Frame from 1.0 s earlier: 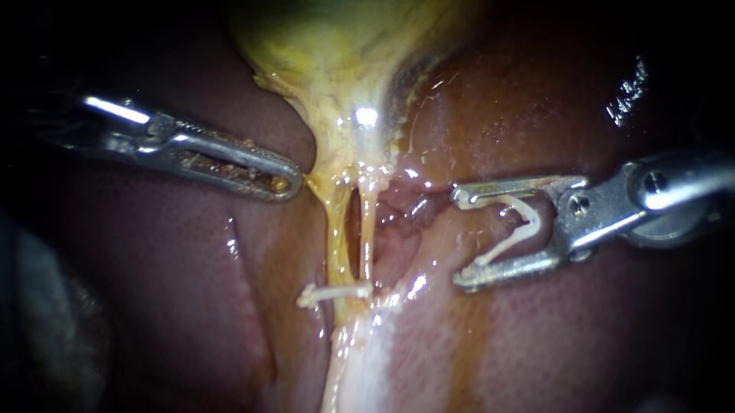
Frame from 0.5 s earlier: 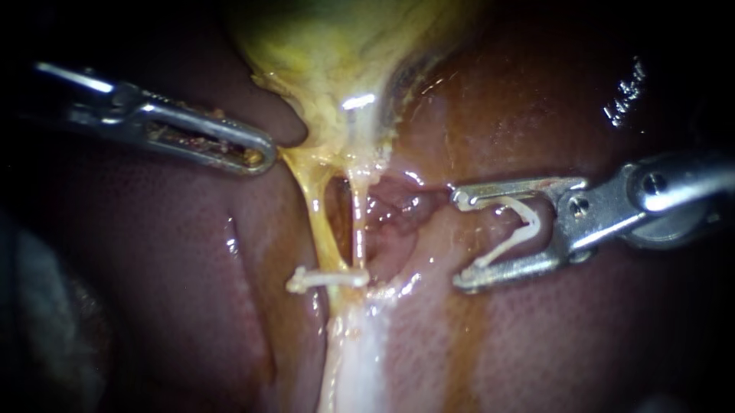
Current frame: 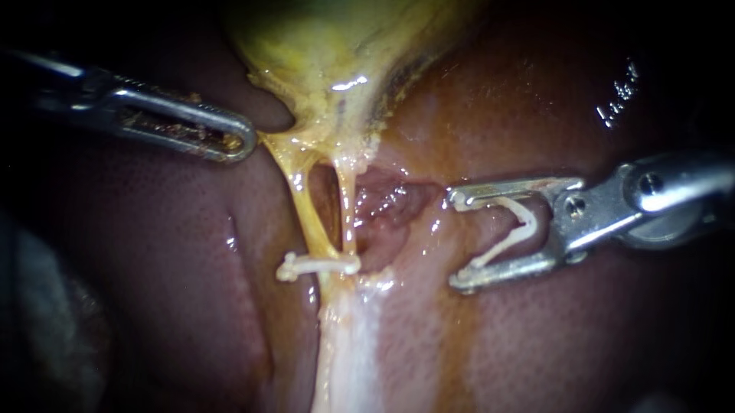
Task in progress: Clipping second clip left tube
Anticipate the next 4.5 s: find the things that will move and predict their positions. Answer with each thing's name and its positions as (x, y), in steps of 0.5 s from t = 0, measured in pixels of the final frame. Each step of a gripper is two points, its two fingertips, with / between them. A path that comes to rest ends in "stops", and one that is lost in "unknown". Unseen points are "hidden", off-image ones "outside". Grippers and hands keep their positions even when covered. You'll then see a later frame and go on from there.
white surgical clip: (502, 232) (419, 250) (382, 253) (365, 253) (339, 254) (299, 264) (289, 278) (289, 283) (291, 288) (295, 289)
white surgical clip: (318, 265) (319, 268) (319, 269) (319, 270) (319, 270) (313, 275) (303, 285) (301, 294) (304, 306) (308, 307)
yellow cystic duct: (309, 218) (310, 221) (310, 222) (310, 223) (309, 223) (301, 227) (292, 235) (292, 239) (294, 241) (297, 242)
right gripper: (448, 197)/(450, 282) (370, 220)/(360, 299) (338, 226)/(322, 298) (325, 228)/(305, 294) (301, 231)/(283, 294) (257, 245)/(244, 304) (243, 264)/(232, 316) (241, 275)/(233, 313) (236, 295)/(237, 305) (241, 297)/(242, 307)

